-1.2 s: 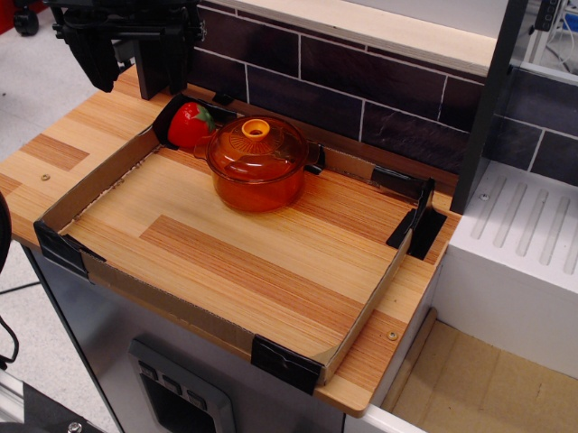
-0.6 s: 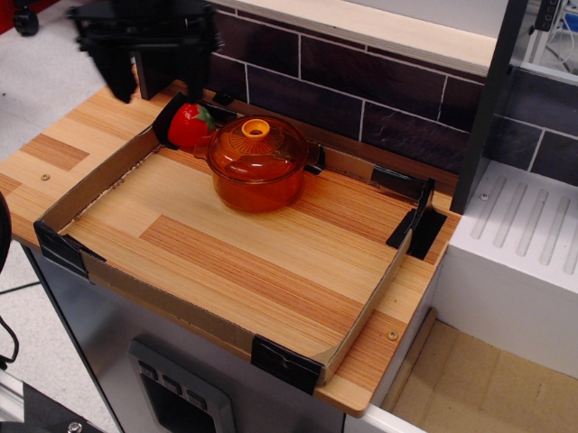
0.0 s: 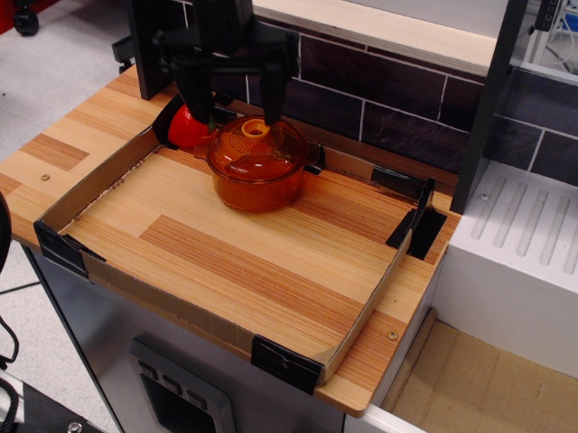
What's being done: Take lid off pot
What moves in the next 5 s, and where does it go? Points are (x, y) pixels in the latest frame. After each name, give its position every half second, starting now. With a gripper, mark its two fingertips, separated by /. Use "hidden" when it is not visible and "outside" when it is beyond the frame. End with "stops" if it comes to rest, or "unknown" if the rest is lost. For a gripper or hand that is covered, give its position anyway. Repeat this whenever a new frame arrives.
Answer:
orange transparent lid: (256, 148) (256, 148) (256, 148) (264, 137) (268, 130) (259, 171) (263, 233) (274, 268) (280, 290) stops
black robot gripper: (202, 122)/(272, 124) (230, 147)/(297, 148) (236, 143)/(288, 146) (242, 130)/(285, 131) (244, 124)/(282, 124) (235, 164)/(273, 167) (238, 225)/(275, 232) (239, 256)/(296, 271) (237, 246)/(308, 263) (229, 184)/(305, 196) (219, 158)/(295, 168)

